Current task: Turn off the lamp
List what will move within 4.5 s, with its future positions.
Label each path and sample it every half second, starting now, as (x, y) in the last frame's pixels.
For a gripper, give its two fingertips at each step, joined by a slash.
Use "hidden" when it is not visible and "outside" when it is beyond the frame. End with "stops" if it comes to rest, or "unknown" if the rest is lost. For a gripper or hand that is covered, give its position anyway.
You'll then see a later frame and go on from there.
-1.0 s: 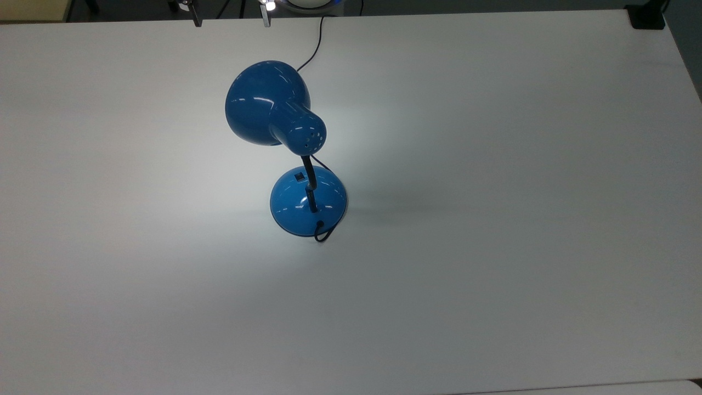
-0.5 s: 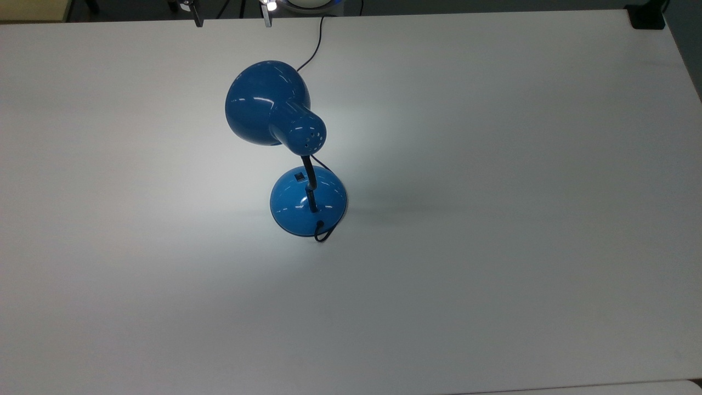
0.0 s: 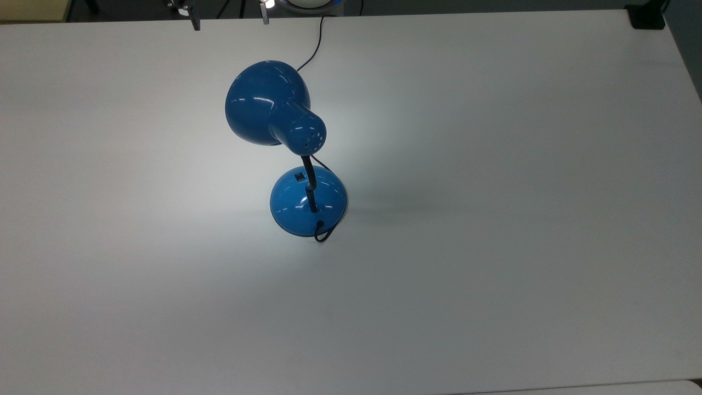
robot gripper: (197, 30)/(267, 23) (209, 65)/(264, 50) (253, 113)/(273, 102) (276, 147)/(280, 146) (285, 166)/(290, 165) (297, 179)/(302, 178) (299, 177)/(304, 175) (300, 163)/(310, 159) (271, 122)/(306, 112) (240, 50)/(292, 41)

